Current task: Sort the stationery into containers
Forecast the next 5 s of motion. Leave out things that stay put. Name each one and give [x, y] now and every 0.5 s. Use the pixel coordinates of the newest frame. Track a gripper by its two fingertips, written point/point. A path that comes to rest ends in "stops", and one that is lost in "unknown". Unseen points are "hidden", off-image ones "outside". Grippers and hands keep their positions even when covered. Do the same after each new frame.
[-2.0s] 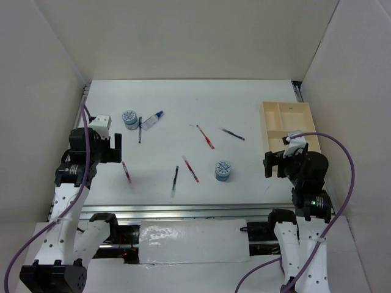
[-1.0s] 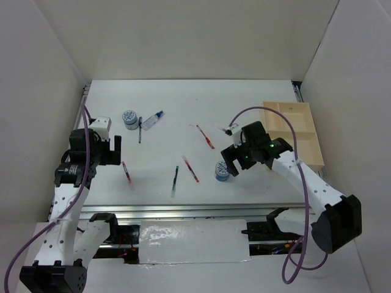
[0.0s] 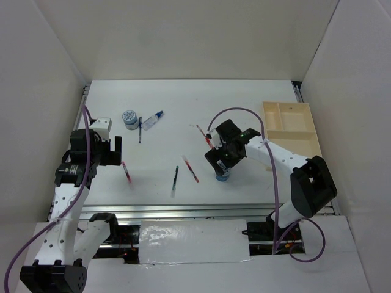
blue round jar with patterned lid: [223, 171] [223, 171] [225, 166] [230, 152] [279, 109] [292, 108] [291, 109] [291, 110] [287, 113] stops
robot's right gripper: [218, 174]/[232, 162] [218, 174]/[231, 164] [218, 173]/[229, 165] [224, 157]/[235, 150] [273, 106]/[288, 103] [286, 106]/[301, 104] [286, 111]/[301, 110] [284, 109]/[299, 109] [279, 111]/[293, 110] [277, 110]/[292, 110] [275, 109]/[292, 108]

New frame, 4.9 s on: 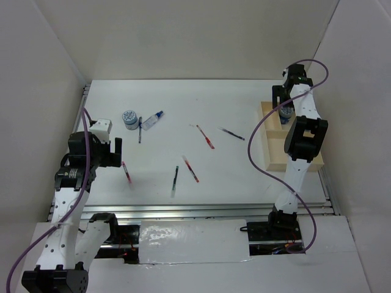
blue round jar with patterned lid: [130, 120] [130, 120] [130, 120] [130, 118] [130, 112] [131, 106] [178, 138] hidden hidden [218, 178] [218, 178]
robot's left gripper: [98, 151]/[120, 154] [104, 127]/[125, 130] [114, 122]/[132, 124] [118, 121]/[136, 124] [123, 118]/[137, 120] [121, 108]/[135, 110] [179, 131]/[190, 140] [218, 170]/[225, 184] [215, 168]/[224, 184] [138, 94]/[158, 101] [101, 148]/[122, 147]
robot's right gripper: [276, 110]/[293, 109] [269, 103]/[288, 102] [256, 131]/[274, 129] [254, 132]/[271, 130] [252, 133]/[269, 131] [253, 133]/[269, 131] [265, 138]/[282, 137] [267, 152]/[285, 151] [267, 154]/[285, 153] [242, 156]/[258, 149] [214, 172]/[227, 161]

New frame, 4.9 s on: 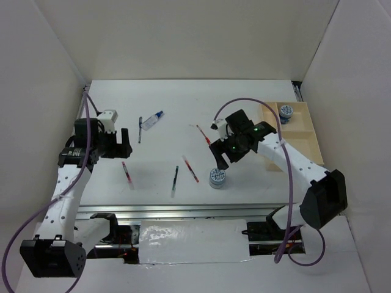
blue round jar with patterned lid: [218, 178] [218, 178] [220, 177] [220, 178] [220, 178] [220, 178] [265, 139] [301, 115] [301, 120] [303, 118] [299, 120]
robot's left gripper: [110, 147]/[131, 148] [92, 149]/[113, 146] [90, 151]/[110, 147] [92, 151]/[112, 148] [92, 151]/[112, 147] [91, 151]/[111, 147] [93, 149]/[113, 148] [94, 147]/[114, 148] stops
robot's right gripper: [219, 168]/[232, 158] [209, 182]/[221, 169] [209, 177]/[222, 164] [211, 178]/[223, 164] [210, 184]/[223, 170] [215, 182]/[225, 172] [249, 142]/[262, 135] [293, 116]/[308, 113] [295, 122]/[310, 118] [297, 119]/[311, 115] [292, 118]/[306, 114]

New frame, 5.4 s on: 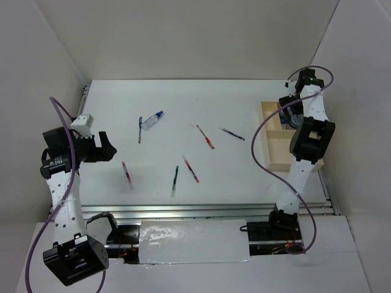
clear spray bottle with blue cap: [152, 120] [152, 120] [152, 120] [152, 120] [155, 124] [159, 124] [174, 104] [176, 102] [180, 103] [190, 101] [235, 95]
robot's left gripper: [96, 149]/[115, 149] [109, 121]/[122, 124] [152, 111]/[160, 115] [149, 111]/[160, 117] [149, 119]/[159, 124] [156, 131]/[162, 134] [169, 99]/[173, 102] [181, 107]/[181, 109] [184, 110]/[184, 111] [184, 110]/[184, 111] [146, 99]/[161, 100]
robot's right gripper: [289, 122]/[306, 117] [275, 105]/[294, 99] [252, 120]/[268, 117] [245, 132]/[260, 130] [243, 132]/[258, 130] [241, 132]/[256, 130] [226, 108]/[236, 106] [194, 108]/[200, 100] [176, 104]/[179, 101] [175, 102]/[178, 100] [244, 91]/[250, 90]

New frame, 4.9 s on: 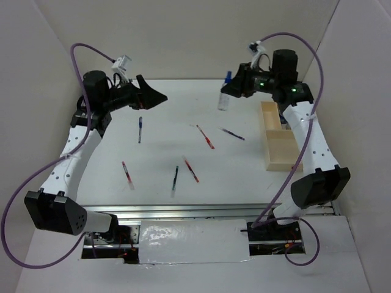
clear spray bottle with blue cap: [225, 92] [274, 107] [274, 116] [272, 118] [271, 120] hidden hidden [271, 120] stops
dark blue pen: [140, 129] [140, 129] [140, 129] [140, 129] [139, 130] [144, 131] [159, 137] [185, 154] hidden hidden hidden
robot's left gripper: [156, 97]/[168, 97] [138, 121]/[156, 121] [126, 124]/[145, 125] [125, 116]/[141, 116] [131, 127]/[140, 127] [141, 138]/[142, 138] [157, 135]/[158, 135] [181, 157]/[182, 158] [183, 165]/[184, 165] [183, 165]/[184, 166] [175, 155]/[181, 157]
robot's right gripper: [221, 89]/[225, 88] [270, 101]/[277, 100] [270, 113]/[276, 111] [268, 118]/[275, 117] [262, 115]/[272, 114] [263, 115]/[273, 114] [242, 134]/[247, 129] [204, 159]/[204, 150] [193, 162]/[191, 155] [192, 159]/[191, 156] [207, 151]/[207, 150]

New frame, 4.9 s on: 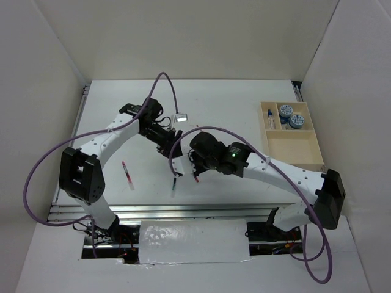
pink pen with clear cap: [128, 175] [128, 175] [128, 175] [128, 175] [128, 175] [128, 175] [128, 175] [128, 175] hidden [154, 150] [158, 151]
robot's left gripper: [180, 161]/[185, 164] [157, 142]/[168, 147] [131, 138]/[149, 139] [107, 156]/[123, 153] [113, 137]/[121, 150] [119, 156]/[114, 168] [128, 162]/[122, 171] [131, 169]/[125, 177] [131, 174]/[130, 176] [150, 147]/[149, 148] [159, 148]/[159, 149]
robot's right gripper: [200, 156]/[199, 154] [276, 143]/[276, 142] [289, 143]/[289, 142] [289, 145]/[289, 140] [288, 130]/[289, 123] [277, 123]/[281, 115] [273, 132]/[277, 124] [260, 137]/[263, 129] [240, 138]/[244, 129] [214, 147]/[218, 139] [185, 138]/[187, 133]

